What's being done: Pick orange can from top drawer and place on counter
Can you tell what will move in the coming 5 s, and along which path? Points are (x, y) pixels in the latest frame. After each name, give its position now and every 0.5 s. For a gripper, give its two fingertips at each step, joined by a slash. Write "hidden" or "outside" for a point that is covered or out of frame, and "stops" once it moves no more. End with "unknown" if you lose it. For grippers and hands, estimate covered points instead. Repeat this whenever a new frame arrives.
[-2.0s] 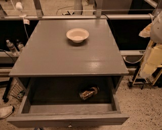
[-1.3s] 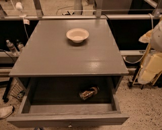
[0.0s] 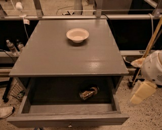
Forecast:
robot gripper: (131, 64)/(129, 105) (123, 76)/(122, 116) (115, 83)/(115, 123) (107, 85)/(107, 122) (102, 85)/(100, 119) (99, 82)/(94, 114) (98, 81)/(92, 112) (96, 78)/(89, 107) (95, 77)/(87, 106) (95, 76)/(85, 104) (92, 76)/(83, 104)

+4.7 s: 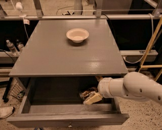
robot gripper: (95, 75)/(84, 104) (91, 76)/(83, 105) (87, 76)/(81, 106) (87, 76)/(82, 106) (89, 78)/(84, 107) (89, 80)/(84, 108) (89, 80)/(84, 109) (87, 80)/(83, 109) (85, 82)/(82, 106) (84, 85)/(81, 102) (83, 87)/(80, 101)

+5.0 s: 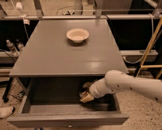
orange can: (89, 92) (89, 92) (89, 92) (89, 92) (89, 95) (90, 98) (90, 99) (89, 96) (89, 96) (91, 95) (93, 96)
robot gripper: (83, 87)/(80, 101) (83, 87)/(80, 101) (83, 87)/(80, 101) (83, 87)/(80, 101) (85, 83)/(82, 105) (86, 80)/(83, 107) (84, 84)/(81, 103) (82, 88)/(80, 100) (82, 88)/(80, 100) (83, 86)/(82, 99) (85, 87)/(84, 100)

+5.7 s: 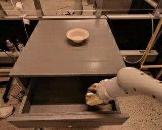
orange can: (97, 98) (102, 96) (107, 92) (112, 86) (117, 83) (119, 73) (113, 67) (103, 63) (91, 61) (84, 59) (82, 58)
robot gripper: (88, 89)/(86, 103) (93, 87)/(91, 101) (98, 82)/(96, 97) (102, 76)/(100, 92) (106, 73)/(104, 89) (107, 64)/(106, 80) (102, 58)/(101, 74) (92, 54)/(92, 70) (81, 53)/(82, 69) (74, 51)/(75, 66) (71, 51)/(73, 66)

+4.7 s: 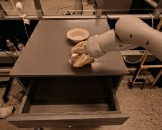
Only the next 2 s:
orange can: (82, 58) (82, 58) (80, 58) (79, 58) (76, 59)
robot gripper: (71, 51)/(73, 66) (71, 51)/(73, 66) (70, 49)/(72, 65) (71, 44)/(73, 67) (73, 37)/(77, 74)

